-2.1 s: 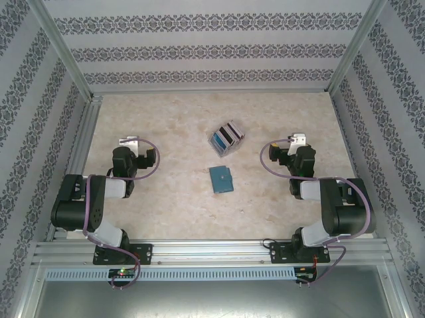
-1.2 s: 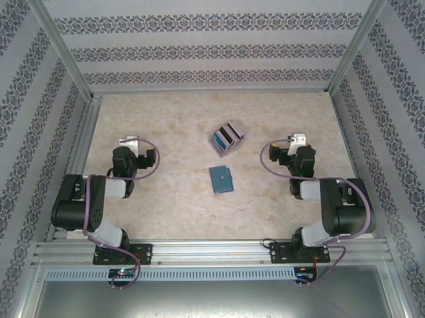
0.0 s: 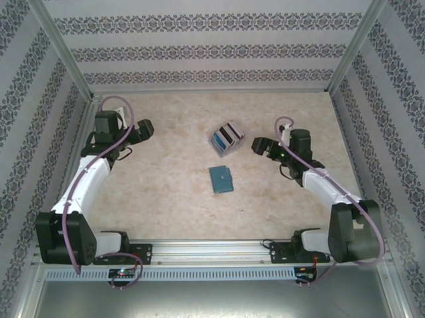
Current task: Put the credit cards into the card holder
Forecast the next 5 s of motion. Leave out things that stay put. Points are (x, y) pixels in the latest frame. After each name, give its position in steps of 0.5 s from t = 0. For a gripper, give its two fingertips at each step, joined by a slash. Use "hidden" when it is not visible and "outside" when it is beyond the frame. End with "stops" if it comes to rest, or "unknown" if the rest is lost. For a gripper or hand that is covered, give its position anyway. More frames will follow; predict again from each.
teal card holder wallet: (221, 180) (221, 180) (221, 180) (221, 180) (221, 180) (221, 180) (221, 180) (221, 179) (221, 179) (219, 176) (216, 171)
robot's left gripper: (128, 133)/(149, 126) (162, 128)/(182, 123) (176, 130)/(196, 127) (175, 145)/(195, 140) (175, 151)/(195, 145) (175, 151)/(194, 146) (175, 153)/(194, 148) (176, 154)/(195, 149) (176, 156)/(195, 150) (179, 159)/(196, 153) (195, 162)/(207, 157)
robot's right gripper: (254, 142)/(272, 147) (237, 152)/(257, 153) (229, 154)/(249, 154) (221, 155)/(235, 154) (220, 172)/(228, 170) (219, 179)/(227, 176) (221, 178)/(225, 176) (223, 177)/(223, 176) (222, 176)/(223, 176) (222, 174)/(222, 174) (219, 169)/(219, 169)

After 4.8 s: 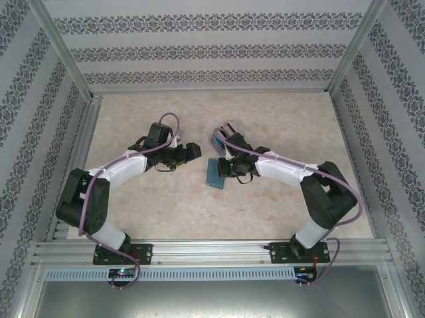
teal card holder wallet: (216, 174) (214, 166) (213, 163) (210, 165) (211, 169) (212, 174) (213, 175) (213, 175) (213, 176) (216, 178) (220, 179)
robot's left gripper: (187, 162)/(201, 155) (200, 164)/(210, 159) (206, 162)/(211, 159) (206, 161)/(210, 159) (193, 175)/(203, 170) (197, 169)/(208, 164) (202, 168)/(213, 163) (202, 170)/(212, 166) (205, 173)/(206, 172) (203, 173)/(203, 172) (194, 176)/(201, 175)
robot's right gripper: (220, 172)/(220, 172) (219, 163)/(219, 163) (217, 160)/(217, 161) (219, 160)/(220, 160) (223, 167)/(224, 167) (223, 166)/(223, 166) (220, 161)/(220, 161) (219, 161)/(220, 161) (220, 161)/(221, 161) (235, 174)/(235, 174) (243, 179)/(244, 180)

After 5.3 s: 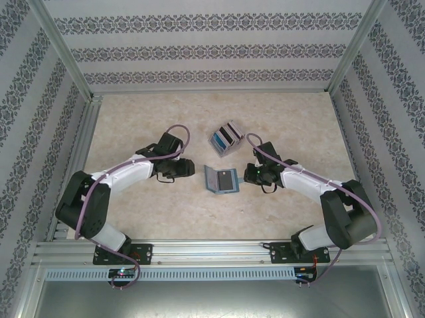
robot's left gripper: (181, 173)/(192, 171) (201, 161)/(210, 159) (205, 175)/(212, 173) (205, 179)/(209, 178) (206, 179)/(207, 179) (207, 180)/(207, 180) (207, 180)/(207, 180) (207, 180)/(207, 180) (207, 180)/(207, 180) (206, 181)/(208, 180) (203, 182)/(209, 180)
robot's right gripper: (247, 177)/(248, 177) (244, 175)/(248, 176) (236, 167)/(240, 168) (227, 176)/(232, 176) (227, 178)/(234, 179) (227, 178)/(234, 179) (225, 174)/(232, 174) (221, 173)/(228, 174) (211, 176)/(218, 177) (209, 176)/(216, 177) (214, 172)/(221, 174)

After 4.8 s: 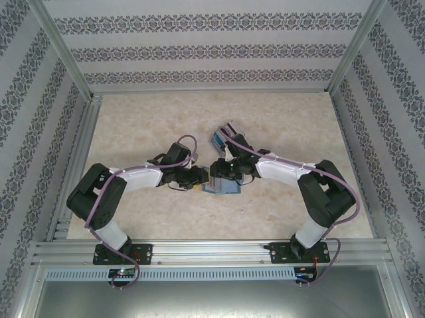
teal card holder wallet: (221, 182) (220, 182) (220, 182) (220, 182) (220, 182) (220, 182) (220, 182) (220, 182) (218, 183) (214, 184) (208, 181)
robot's left gripper: (203, 183)/(209, 181) (202, 176)/(208, 173) (200, 177)/(205, 174) (203, 176)/(208, 174) (207, 178)/(211, 176) (206, 180)/(211, 178) (208, 168)/(214, 166) (212, 167)/(218, 166) (210, 175)/(215, 174) (198, 189)/(203, 187) (198, 193)/(203, 191)
robot's right gripper: (212, 174)/(218, 175) (212, 173)/(218, 174) (212, 173)/(219, 175) (224, 172)/(231, 174) (229, 175)/(236, 177) (229, 168)/(236, 170) (226, 156)/(233, 158) (230, 178)/(237, 180) (228, 196)/(235, 197) (226, 192)/(233, 194) (207, 168)/(214, 169)

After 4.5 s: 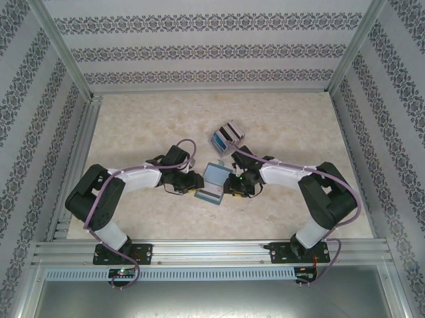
teal card holder wallet: (214, 184) (208, 181) (203, 178) (200, 176) stops
robot's left gripper: (198, 189)/(203, 187) (198, 193)/(203, 191) (206, 189)/(212, 186) (209, 158)/(216, 156) (212, 151)/(219, 148) (212, 152)/(219, 149) (215, 154)/(221, 150) (217, 154)/(223, 151) stops
robot's right gripper: (226, 192)/(233, 194) (207, 168)/(214, 170) (214, 159)/(221, 159) (238, 126)/(246, 128) (239, 123)/(247, 125) (234, 123)/(241, 125) (232, 126)/(239, 127) stops

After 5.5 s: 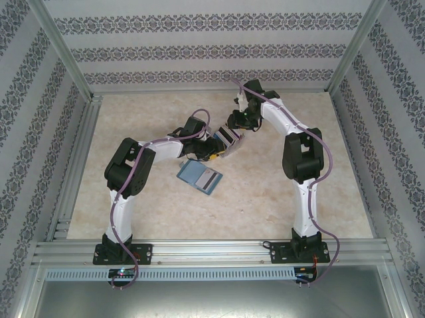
black credit card: (236, 131) (234, 131) (235, 131) (235, 131) (236, 131) (236, 130) (237, 129) (237, 128) (237, 127) (238, 122) (239, 117)
robot's left gripper: (218, 155)/(224, 151) (218, 155)/(224, 151) (218, 155)/(224, 152) (213, 148)/(219, 144) stops
robot's right gripper: (230, 128)/(238, 128) (229, 126)/(236, 127) (232, 128)/(238, 128) (230, 125)/(238, 124) (229, 128)/(239, 126) (228, 130)/(237, 129) (228, 127)/(237, 126) (232, 126)/(237, 125) (236, 125)/(238, 125) (238, 123)/(239, 123) (241, 113)/(241, 113)

